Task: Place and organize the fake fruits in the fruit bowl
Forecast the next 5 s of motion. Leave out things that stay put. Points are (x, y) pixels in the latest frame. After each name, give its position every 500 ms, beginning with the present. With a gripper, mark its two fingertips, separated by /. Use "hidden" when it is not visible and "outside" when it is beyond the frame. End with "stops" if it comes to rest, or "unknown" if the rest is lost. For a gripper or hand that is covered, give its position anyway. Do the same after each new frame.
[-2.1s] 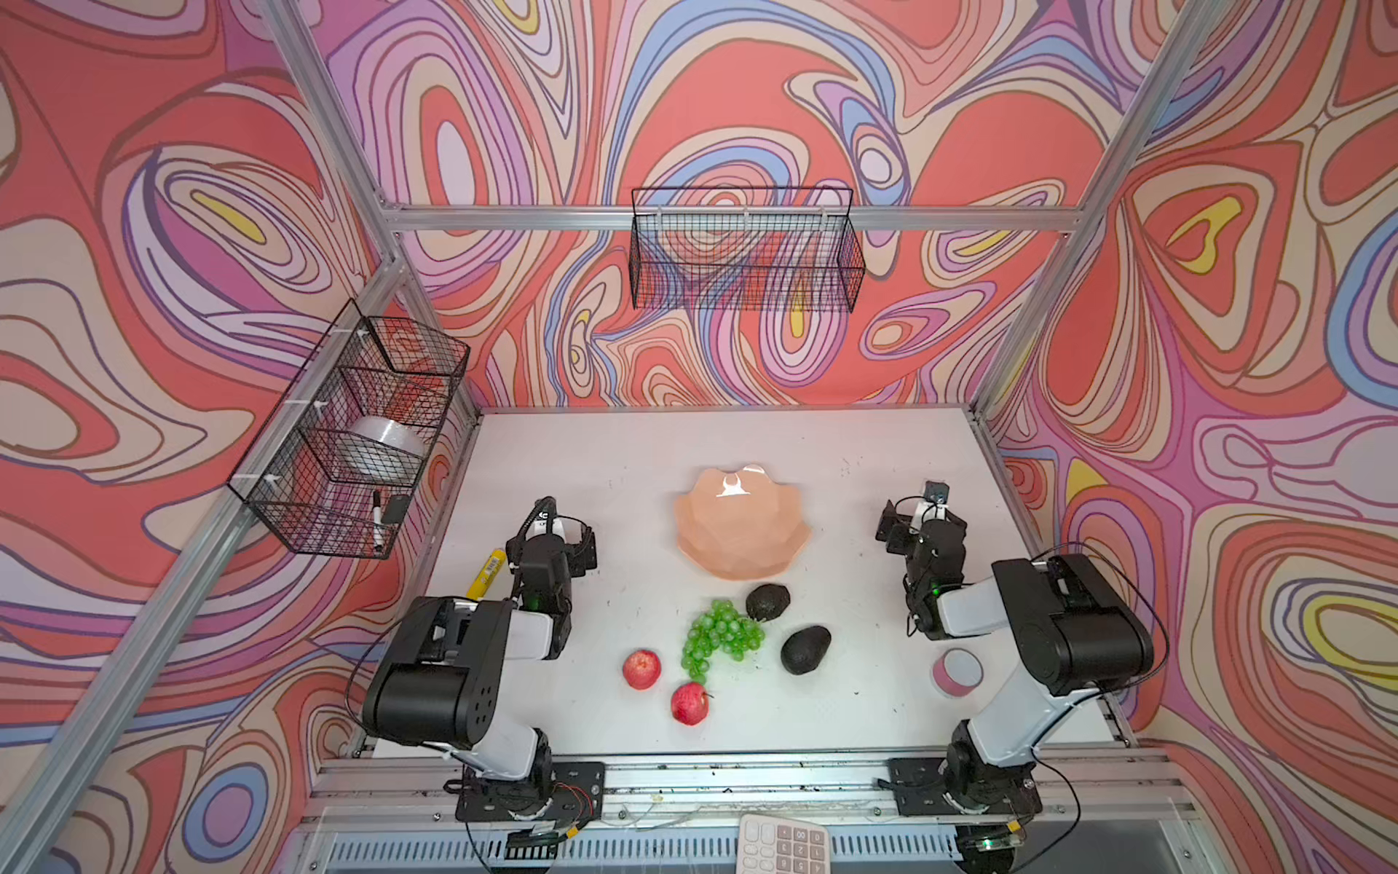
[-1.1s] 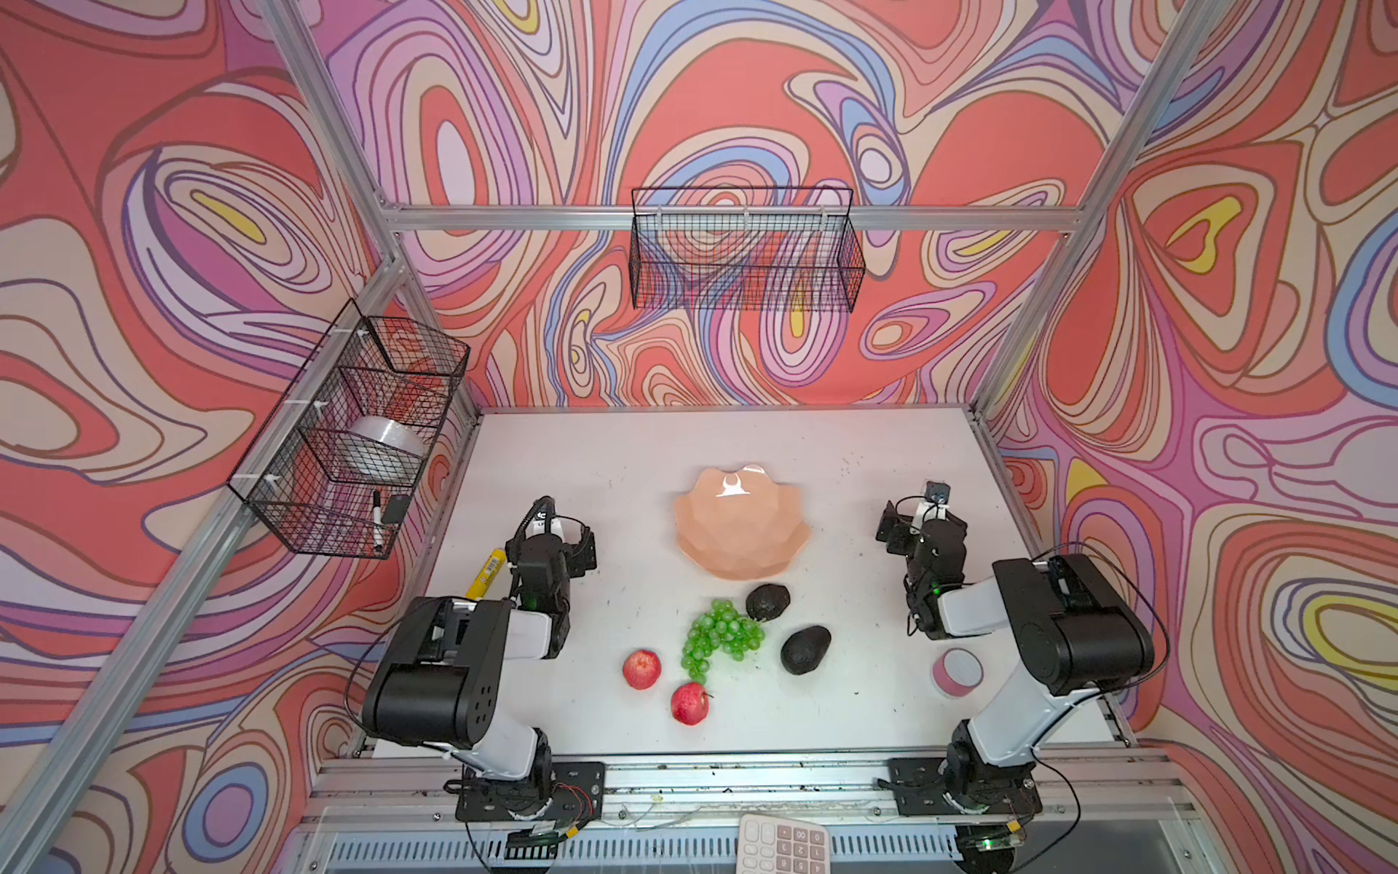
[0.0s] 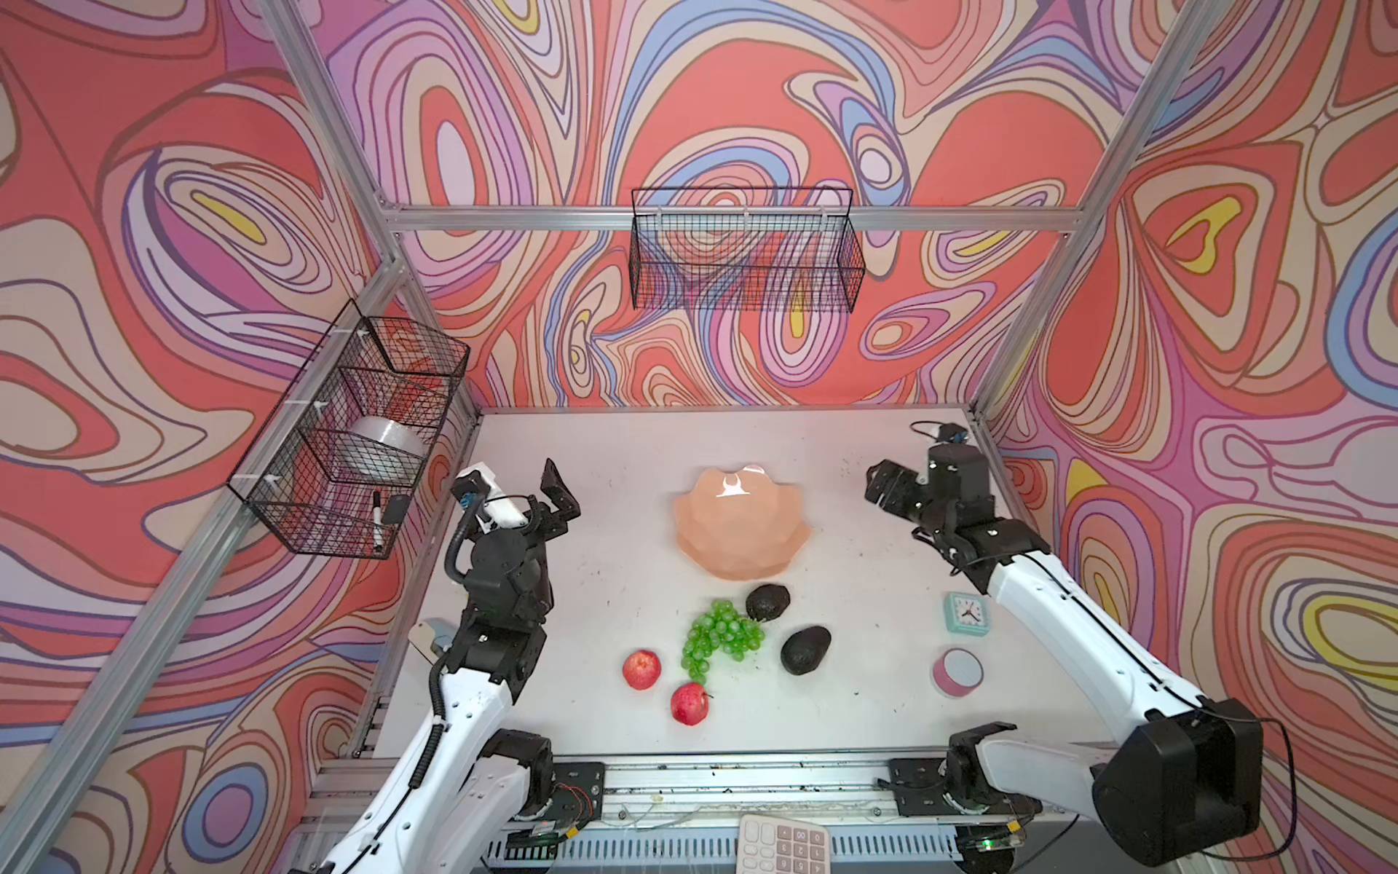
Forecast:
dark oblong avocado: (806, 649) (806, 649) (807, 648) (812, 641) (779, 568) (741, 520) stops
red apple: (640, 669) (640, 669) (640, 669) (640, 669) (640, 669) (640, 669) (640, 669) (640, 668) (636, 663) (640, 625) hidden
robot's left gripper: (488, 487)/(548, 461) (490, 506)/(550, 479) (489, 510)/(548, 481) (486, 515)/(545, 484) (510, 554)/(565, 523) (572, 620)/(623, 601) (591, 659)/(647, 652) (603, 666)/(653, 662) (619, 664)/(649, 662) (641, 578)/(668, 577) (700, 518)/(725, 519)
robot's right gripper: (869, 470)/(914, 488) (799, 626)/(850, 644) (786, 637)/(824, 652) (800, 630)/(831, 641) (765, 513)/(794, 518) (729, 516)/(756, 515) (726, 492)/(767, 491) (768, 460)/(816, 464) (777, 463)/(826, 468) (789, 509)/(836, 513) (787, 595)/(834, 600)

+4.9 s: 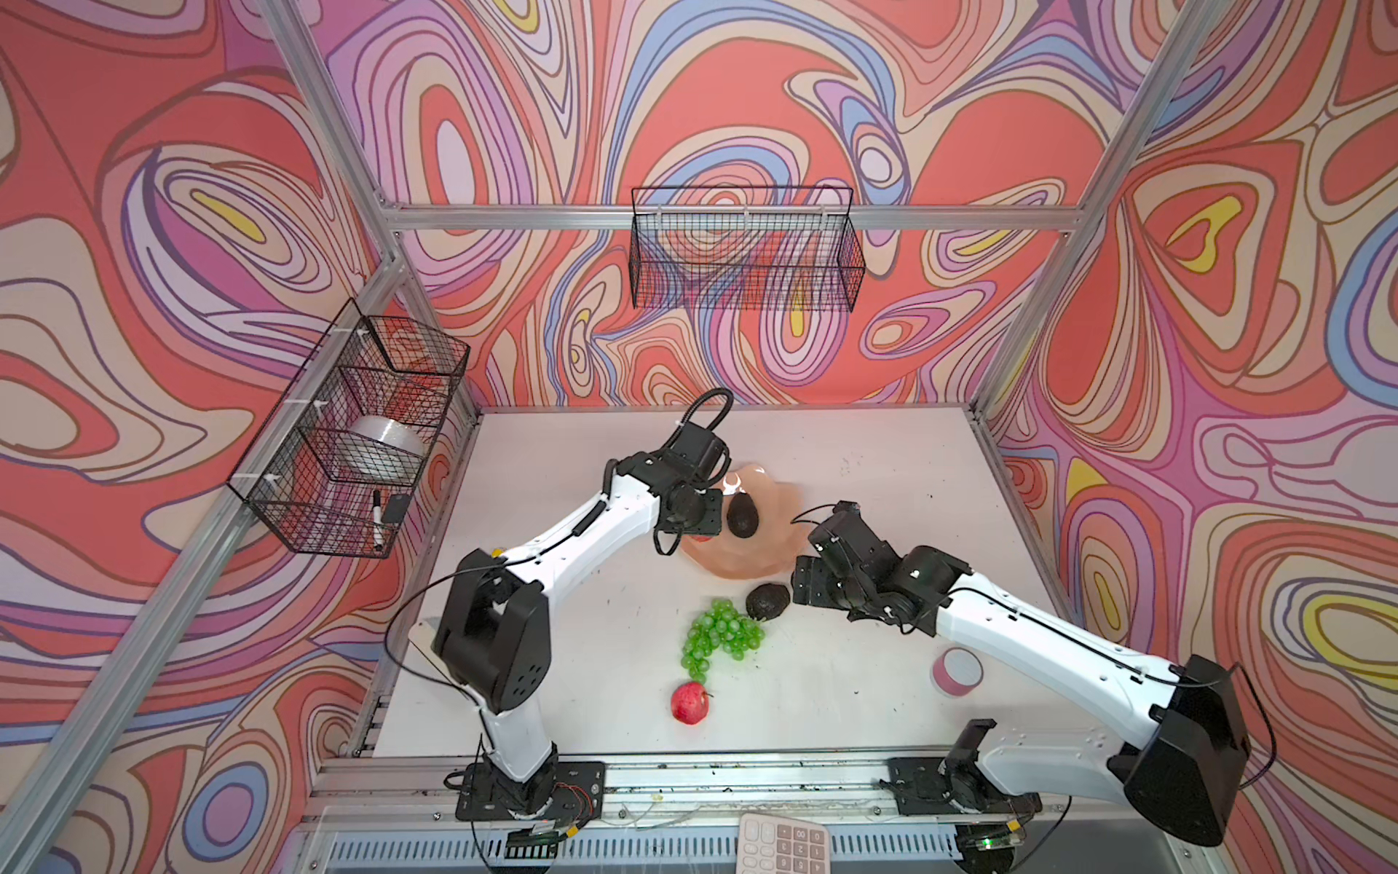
dark round avocado: (767, 601) (767, 601) (767, 601) hidden hidden hidden hidden (758, 535) stops
robot's left gripper: (691, 521)/(716, 521) (699, 517)/(723, 517) (696, 520)/(729, 518) (692, 502)/(735, 498) (648, 473)/(695, 460) (593, 490)/(648, 472) (557, 540)/(615, 522) (572, 583)/(626, 571) (612, 635)/(664, 632) (647, 686)/(702, 694) (659, 696)/(711, 704)
robot's right gripper: (794, 580)/(842, 585) (761, 602)/(807, 607) (749, 605)/(793, 609) (744, 597)/(787, 601) (758, 599)/(788, 603) (802, 587)/(833, 591) (756, 516)/(784, 514) (750, 529)/(777, 527) (740, 526)/(779, 523) (771, 464)/(821, 468) (787, 476)/(839, 481)

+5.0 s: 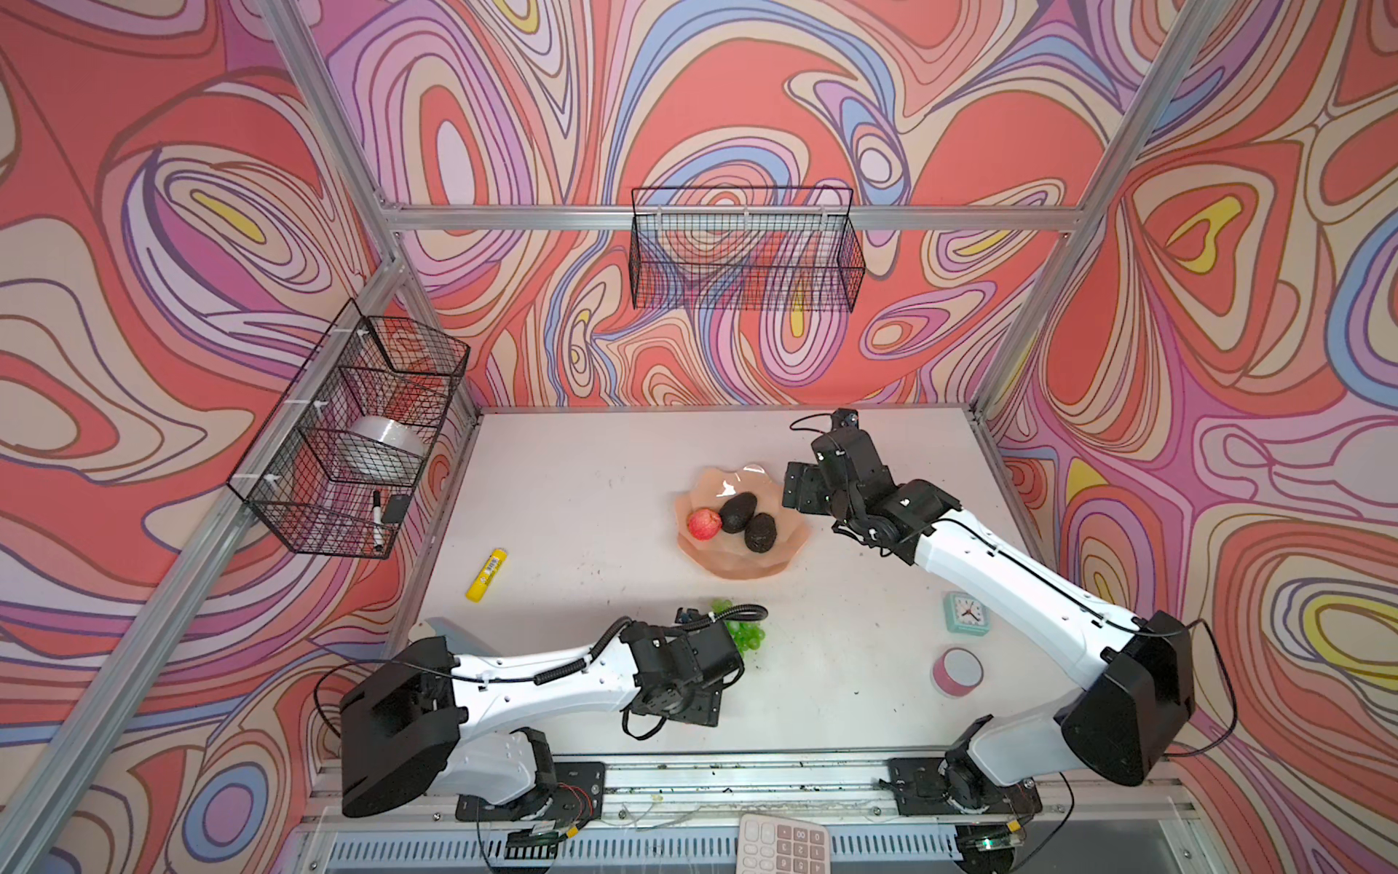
green grape bunch: (721, 636) (721, 636) (721, 636) (721, 636) (721, 636) (721, 636) (721, 636) (718, 635) (708, 634) (701, 626) (703, 603)
robot's left gripper: (660, 697)/(710, 705) (662, 694)/(688, 697) (680, 566)/(706, 567) (722, 558)/(744, 561) (719, 548)/(755, 552) (672, 499)/(718, 498) (536, 516)/(595, 495) (510, 531)/(572, 505) (496, 538)/(560, 511) (484, 541)/(548, 512) (474, 544)/(539, 513)
robot's right gripper: (787, 476)/(839, 481) (786, 477)/(837, 482) (794, 513)/(843, 518) (812, 530)/(862, 537) (809, 550)/(858, 554) (742, 602)/(790, 591) (716, 635)/(757, 604) (702, 644)/(734, 608) (702, 640)/(717, 621) (692, 613)/(702, 602) (678, 577)/(685, 569)

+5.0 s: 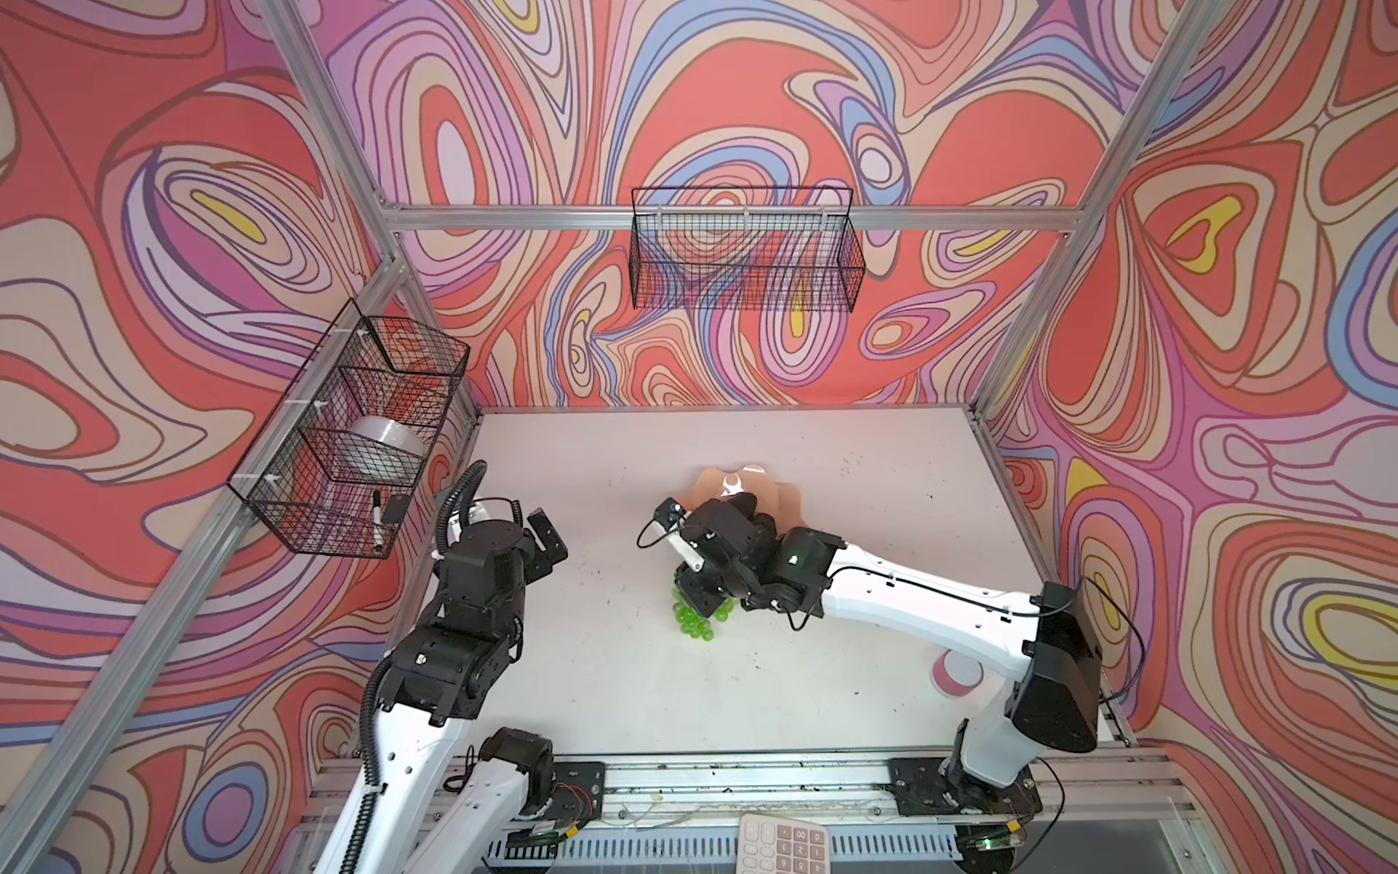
robot's left gripper: (474, 544)/(539, 513) (471, 545)/(536, 513) (468, 550)/(533, 518) (473, 552)/(538, 520) (469, 554)/(533, 521) (480, 554)/(544, 524) (601, 579)/(653, 578) (658, 578)/(703, 608) (671, 571)/(708, 611) (680, 557)/(715, 592) (680, 565)/(713, 596)
robot's right gripper: (678, 577)/(685, 569) (690, 525)/(715, 508) (705, 618)/(757, 608) (687, 614)/(738, 613) (664, 603)/(712, 600) (666, 620)/(716, 609) (740, 511)/(790, 517) (766, 508)/(813, 514) (777, 503)/(823, 510) stops

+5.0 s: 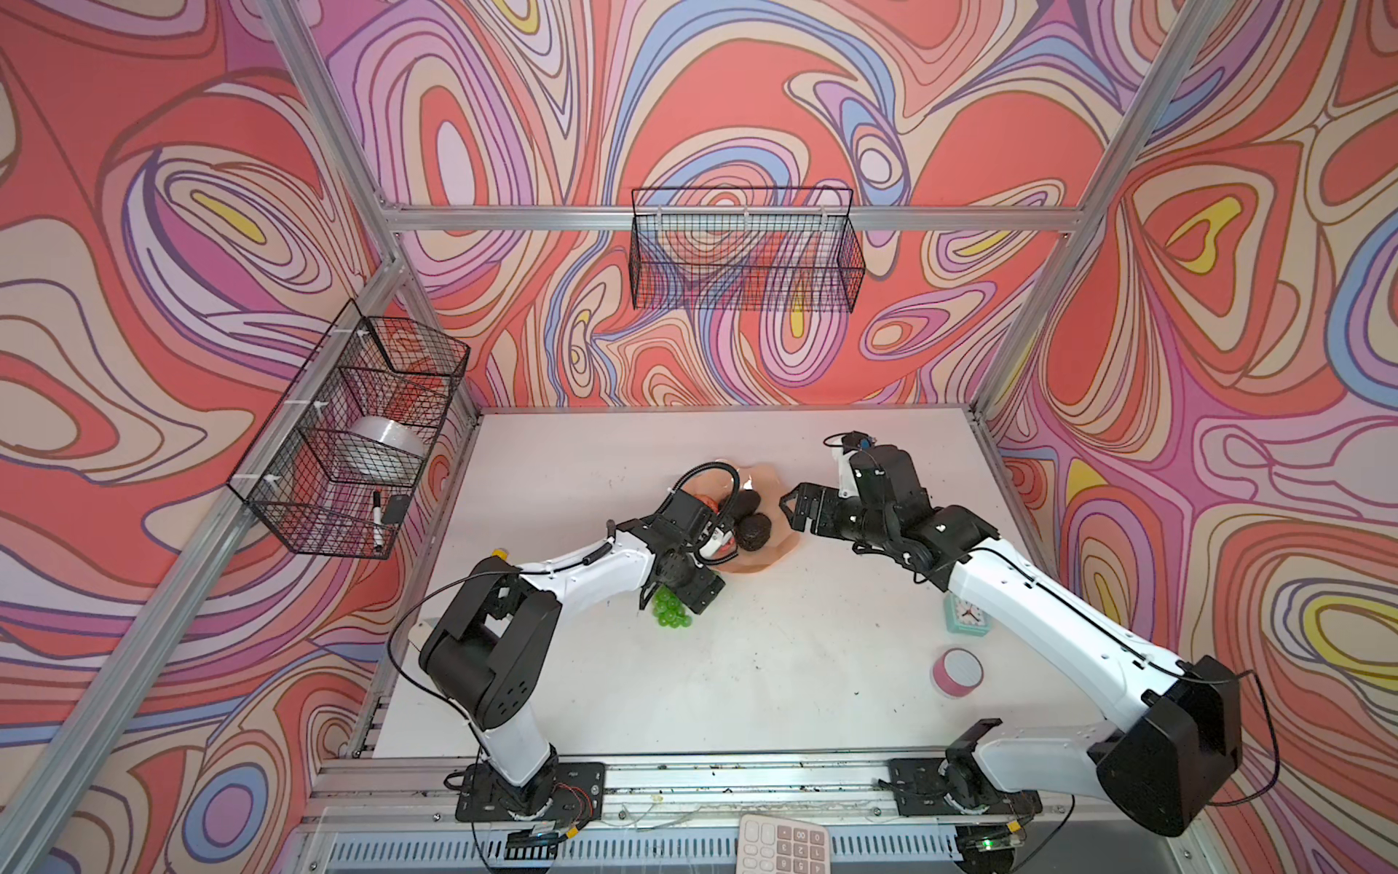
green grape bunch: (682, 592) (682, 594) (668, 599) (690, 544) (726, 513) (720, 512) (717, 505) (722, 507) (734, 493) (745, 496) (749, 488)
robot's left gripper: (680, 565)/(713, 596) (676, 574)/(697, 592) (668, 587)/(676, 593) (676, 542)/(684, 549) (731, 495)/(739, 502) (728, 486)/(753, 507) (719, 479)/(761, 509) (721, 486)/(759, 520) (745, 463)/(776, 489) (750, 479)/(772, 503) (753, 476)/(772, 502)
robot's right gripper: (782, 501)/(828, 510) (786, 497)/(831, 506) (786, 496)/(831, 506) (786, 496)/(831, 506) (799, 493)/(844, 503) (800, 496)/(846, 506) (807, 495)/(854, 505) (808, 494)/(856, 503) (814, 493)/(860, 503) (790, 487)/(827, 497) (771, 486)/(801, 499)

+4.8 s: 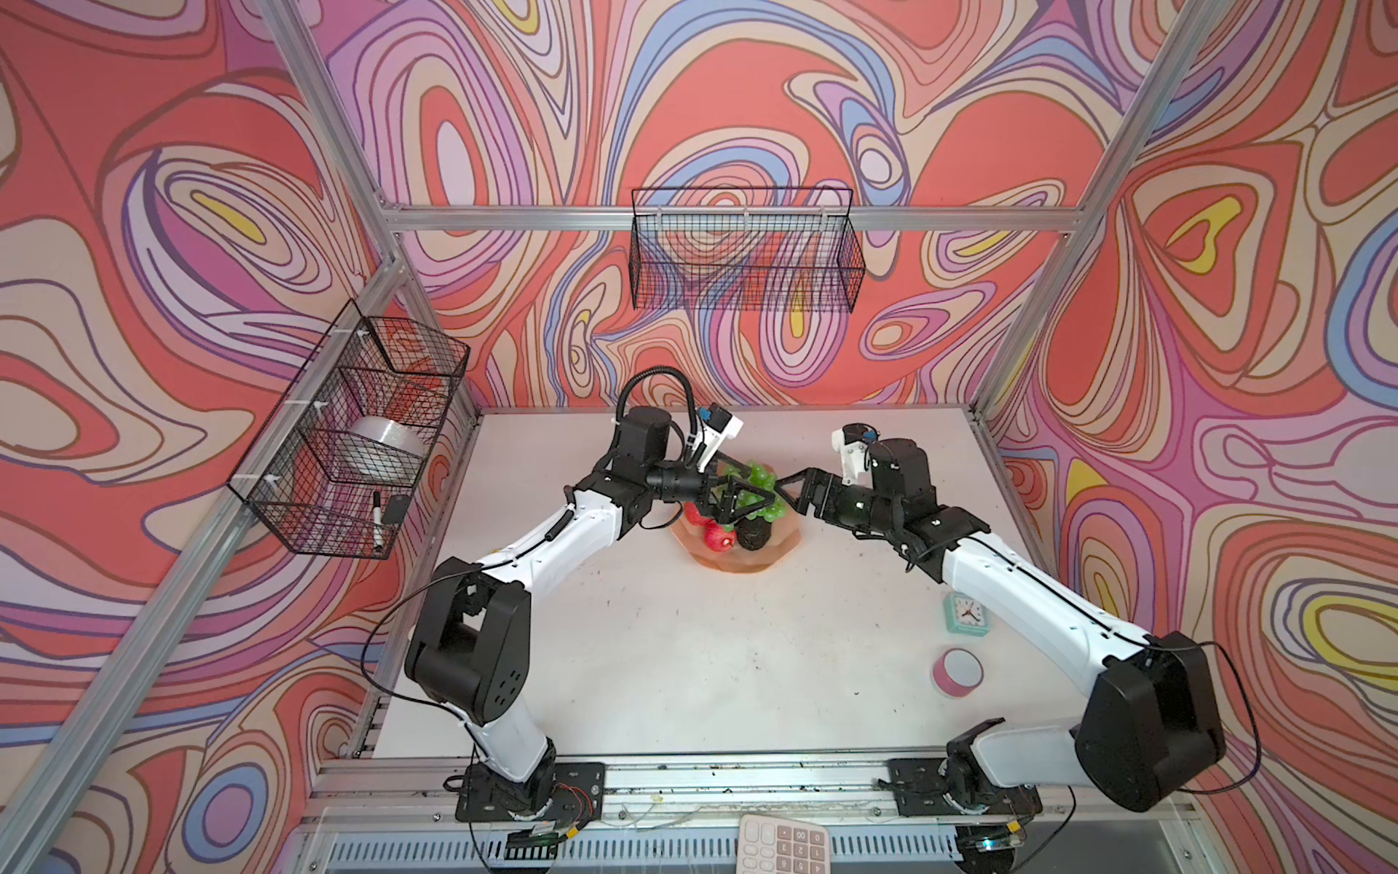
green grape bunch: (749, 489) (748, 487) (744, 484) (723, 474) (734, 467) (733, 492) (730, 506) (732, 509) (735, 514) (737, 506) (742, 493)
robot's left gripper: (751, 473)/(772, 499) (754, 470)/(767, 496) (750, 459)/(756, 486) (733, 451)/(752, 483) (739, 449)/(769, 493) (737, 481)/(771, 513) (733, 484)/(773, 515) (741, 486)/(784, 512) (742, 489)/(779, 514) (748, 484)/(779, 506) (750, 476)/(775, 495)
robot's right gripper: (776, 485)/(808, 497) (772, 487)/(801, 501) (775, 497)/(805, 511) (779, 493)/(809, 506) (793, 487)/(828, 499) (817, 480)/(852, 495) (816, 481)/(852, 496) (812, 485)/(846, 500) (787, 485)/(807, 500) (751, 494)/(768, 507) (749, 496)/(756, 502)

